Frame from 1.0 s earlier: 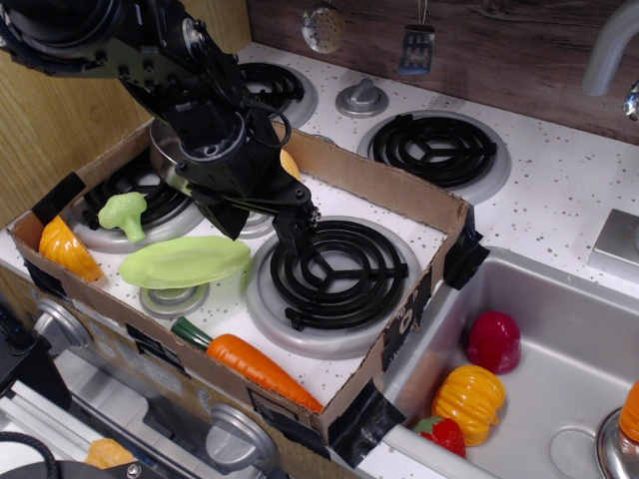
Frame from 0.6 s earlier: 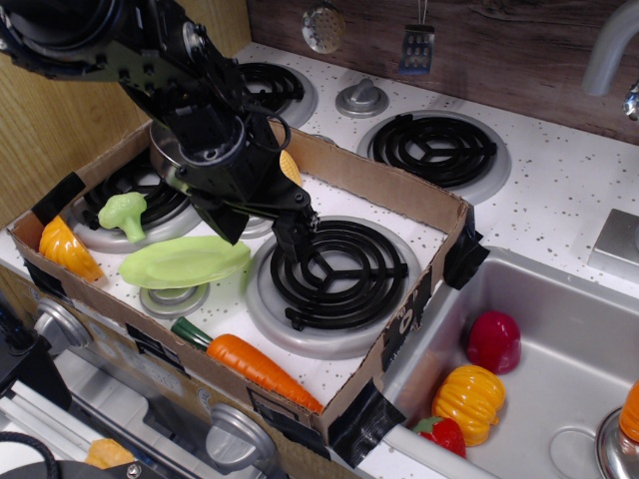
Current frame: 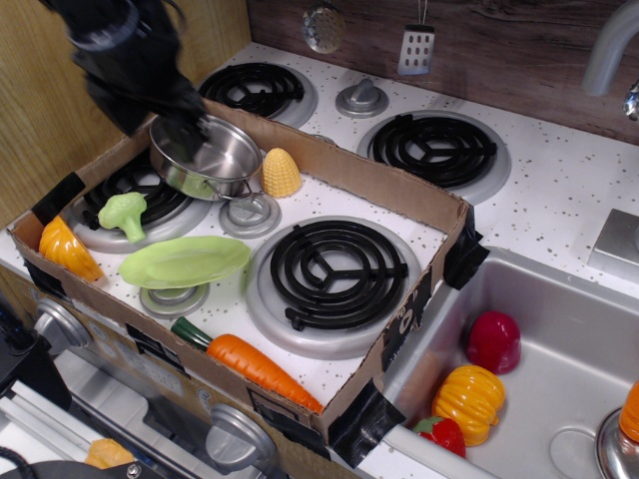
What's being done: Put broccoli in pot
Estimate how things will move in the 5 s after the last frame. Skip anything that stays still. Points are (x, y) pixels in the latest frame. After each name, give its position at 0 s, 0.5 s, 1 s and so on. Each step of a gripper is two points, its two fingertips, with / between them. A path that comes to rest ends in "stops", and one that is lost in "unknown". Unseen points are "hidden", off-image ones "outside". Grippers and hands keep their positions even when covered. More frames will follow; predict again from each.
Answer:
green toy broccoli: (124, 215) (124, 215) (124, 215) (124, 215) (110, 244) (100, 229) (102, 163) (149, 124) (220, 109) (243, 156) (240, 162)
black robot gripper: (130, 133)/(189, 159) (54, 152)/(111, 170) (52, 187)/(108, 205) (89, 206)/(139, 220) (92, 229)/(136, 246) (91, 211)/(128, 232) (98, 146)/(134, 167) (141, 108)/(178, 124) (209, 94)/(246, 104) (217, 109)/(265, 122) (211, 101)/(257, 125)

